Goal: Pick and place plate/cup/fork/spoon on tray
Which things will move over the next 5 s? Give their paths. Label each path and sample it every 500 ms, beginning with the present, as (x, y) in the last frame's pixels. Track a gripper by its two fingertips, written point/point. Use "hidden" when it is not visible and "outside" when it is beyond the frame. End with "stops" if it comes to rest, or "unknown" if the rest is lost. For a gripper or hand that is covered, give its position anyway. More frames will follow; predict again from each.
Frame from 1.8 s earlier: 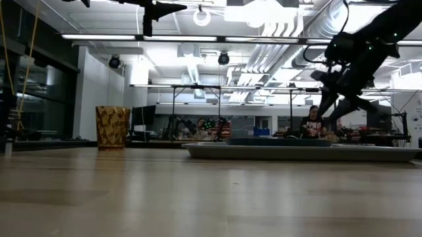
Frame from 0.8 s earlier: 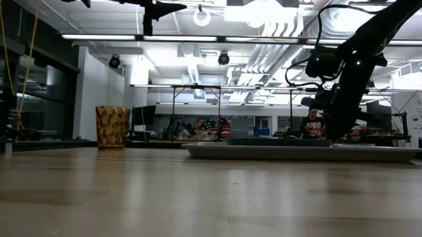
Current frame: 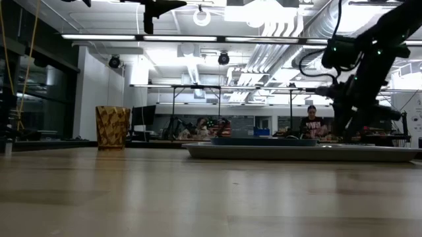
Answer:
metal spoon with orange handle: (344, 145) (328, 114) (313, 84) (297, 53) hidden hidden hidden hidden (215, 34) (232, 40) (268, 54)
robot's left gripper: (187, 2)/outside (187, 2)/outside (187, 2)/outside outside outside outside outside (193, 11)/(193, 11) (202, 32)/(202, 32) (205, 32)/(205, 32) (195, 27)/(198, 18)
robot's right gripper: (336, 136)/(343, 139) (331, 148)/(344, 151) (339, 152)/(340, 153) (288, 55)/(288, 56) outside outside outside outside/(231, 15) (212, 26)/(217, 42) (206, 34)/(209, 42) (241, 47)/(241, 47)

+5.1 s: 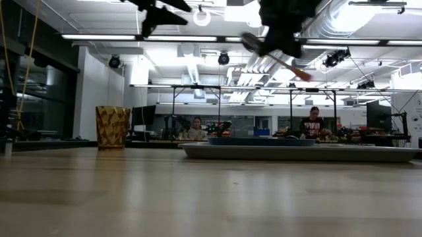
gold faceted cup: (113, 127) (113, 127) (113, 127) (113, 127) (113, 127) (113, 127) (113, 127) (112, 127) (112, 127) (111, 127) (150, 112)
metal spoon with orange handle: (276, 57) (324, 107) (332, 126) (340, 145) (336, 145) stops
robot's left gripper: (188, 24)/(192, 13) (179, 2)/outside outside outside outside outside outside (130, 62)/(139, 57) (119, 95)/(133, 94) (110, 120)/(123, 121) (153, 98)/(153, 98)
robot's right gripper: (259, 55)/(259, 55) (314, 102)/(314, 102) (319, 131)/(319, 131) (316, 149)/(316, 149) (316, 146)/(321, 149) (312, 135)/(321, 141) (288, 42)/(289, 53) (278, 29)/(280, 40) (275, 39)/(278, 50) stops

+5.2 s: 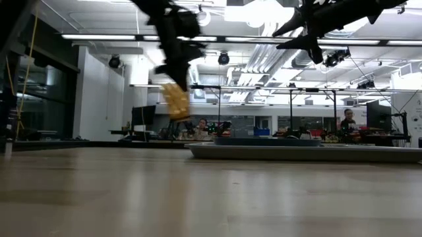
gold faceted cup: (176, 101) (218, 118) (204, 124) (202, 126) stops
blue plate: (267, 142) (267, 142) (259, 142) (253, 142) (249, 142) stops
light grey tray: (306, 152) (306, 152) (297, 152) (290, 152) (286, 152) stops
metal spoon with orange handle: (336, 145) (336, 145) (326, 145) (320, 145) (316, 145) stops
robot's left gripper: (184, 91)/(184, 91) (225, 109)/(225, 109) (209, 117)/(209, 117) (205, 117)/(207, 117) (213, 103)/(220, 103) (230, 17)/(236, 8) outside outside (104, 9)/(104, 9) (102, 21)/(102, 21) (104, 23)/(104, 23)
robot's right gripper: (273, 37)/(276, 48) (272, 34)/(275, 44) (272, 33)/(275, 44) (271, 31)/(274, 41) (271, 31)/(274, 41) (280, 16)/(281, 27) outside/(284, 10) outside outside outside outside

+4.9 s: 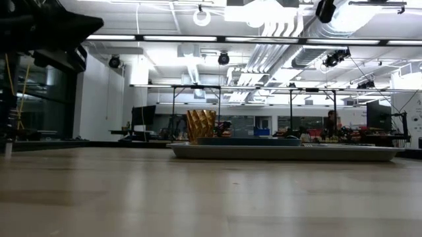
robot's left gripper: (103, 22)/(103, 22) (105, 28)/(105, 28) (105, 28)/(105, 28) stops
robot's right gripper: outside outside outside outside (341, 28)/(341, 28) (338, 61)/(338, 61) stops

